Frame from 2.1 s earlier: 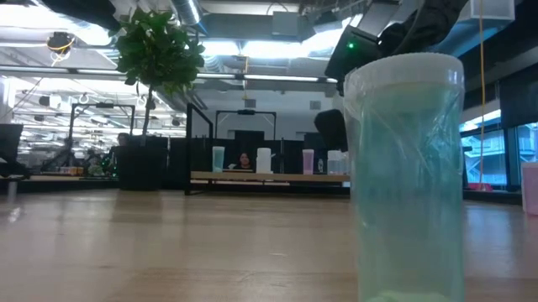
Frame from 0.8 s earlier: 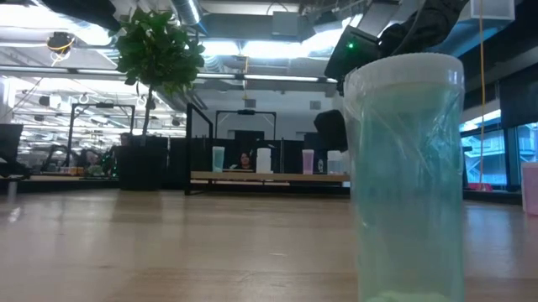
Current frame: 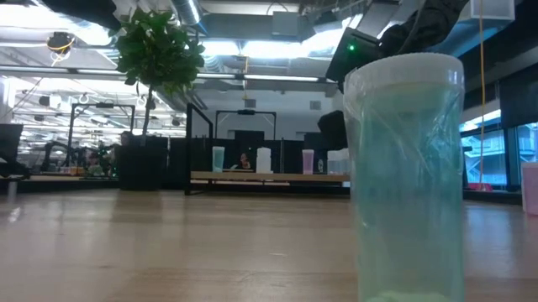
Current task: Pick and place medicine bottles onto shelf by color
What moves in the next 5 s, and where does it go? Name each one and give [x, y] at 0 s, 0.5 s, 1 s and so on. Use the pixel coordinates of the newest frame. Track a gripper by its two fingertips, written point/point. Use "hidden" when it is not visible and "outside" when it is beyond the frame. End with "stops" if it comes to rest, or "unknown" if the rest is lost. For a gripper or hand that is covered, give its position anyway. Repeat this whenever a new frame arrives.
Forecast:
robot's left gripper: [119, 26]/[114, 10] [119, 26]/[114, 10] [114, 30]/[107, 14] [99, 40]/[85, 20] [41, 33]/outside outside outside outside outside outside outside
robot's right gripper: [345, 146]/[361, 140] [328, 118]/[344, 111] [311, 67]/[326, 61] [313, 34]/[319, 36] outside outside outside outside outside stops

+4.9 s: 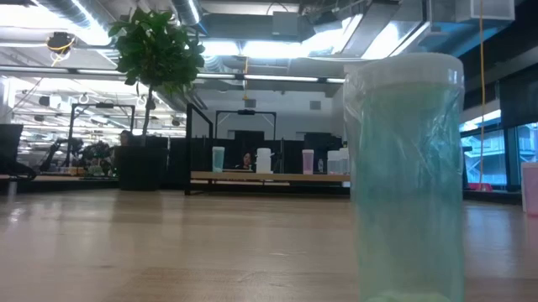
teal pill bottle with white cap: hidden hidden hidden hidden hidden hidden hidden hidden [125, 97] [163, 127] [166, 164]
robot's left gripper: outside outside outside outside outside outside outside [25, 56]/outside [141, 99]/[131, 92] [174, 126]/[169, 123] [178, 162]/[174, 162]
robot's right gripper: outside outside outside outside outside outside outside outside outside outside [297, 4]/[307, 10]

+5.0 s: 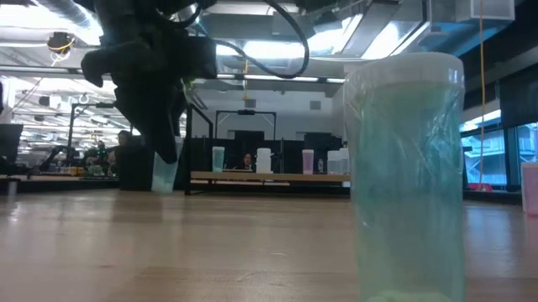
teal pill bottle with white cap: [166, 164] [175, 167] [187, 163] [192, 161] [200, 169] [204, 174] [205, 177] stops
robot's left gripper: [178, 162]/[174, 162] [186, 165]/[183, 165] [195, 162]/[192, 162] [201, 159]/[199, 158] [207, 162]/[206, 162] [212, 173]/[211, 173] [214, 178]/[213, 179] [216, 178]/[215, 179] [218, 176]/[218, 178] [223, 161]/[222, 161] [218, 146]/[215, 144]
robot's right gripper: [297, 4]/[307, 10] [292, 7]/[301, 15] [291, 4]/[298, 17] [292, 3]/[298, 16] [292, 3]/[298, 16] [291, 1]/[297, 15] outside/[296, 14] outside/[295, 14] stops

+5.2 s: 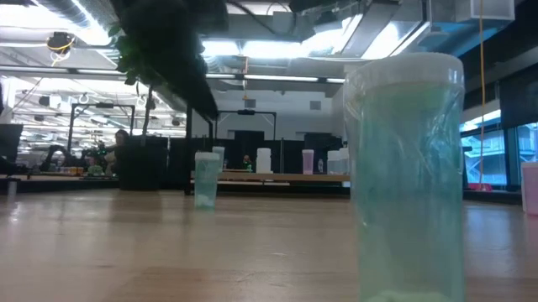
robot's left gripper: [217, 117]/[214, 109] [172, 54]/[163, 41] [116, 53]/[96, 37] [80, 34]/[50, 9] [80, 31]/[50, 6] stops
robot's right gripper: outside/[292, 9] outside/[291, 8] outside/[291, 8] outside/[289, 6] [245, 14]/[251, 31] [218, 86]/[226, 92] [214, 84]/[221, 91] [209, 75]/[217, 89] [202, 113]/[213, 121] [195, 139]/[204, 141] [195, 156]/[205, 153]

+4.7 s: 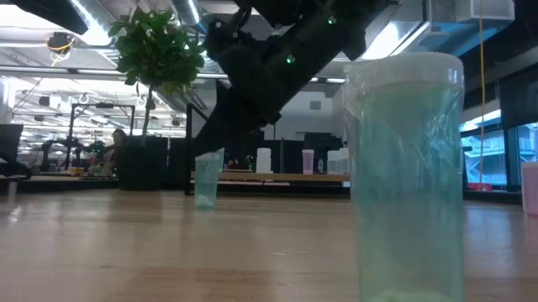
teal pill bottle with white cap: [206, 180] [206, 180] [206, 180] [206, 180] [206, 180] [205, 177] [201, 161] [204, 143] [214, 122] [217, 124] [216, 138]
robot's left gripper: [82, 30]/[54, 5] [82, 30]/[54, 5] [82, 30]/[54, 5] [83, 30]/[54, 5] [83, 30]/[54, 6] [83, 30]/[54, 6] [83, 30]/[54, 6] [83, 30]/[54, 6] [96, 22]/[75, 0] [118, 25]/[110, 10] [115, 29]/[105, 13]
robot's right gripper: [194, 152]/[203, 152] [197, 157]/[207, 154] [197, 157]/[208, 155] [197, 156]/[210, 157] [194, 165]/[207, 165] [197, 165]/[205, 164] [190, 155]/[199, 156] [192, 119]/[199, 120] [207, 111]/[213, 113] [211, 112]/[217, 114] [211, 126]/[218, 128]

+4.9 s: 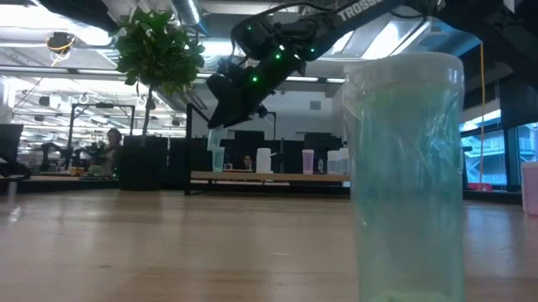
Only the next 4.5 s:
teal pill bottle with white cap: [216, 136] [217, 145] [217, 154] [212, 158] stops
robot's right gripper: [211, 126]/[217, 128] [210, 142]/[216, 142] [211, 141]/[218, 141] [207, 147]/[214, 147] [211, 148]/[218, 147] [210, 148]/[217, 148] [209, 149]/[219, 148] [208, 148]/[220, 148] [208, 143]/[220, 143] [209, 137]/[220, 137]

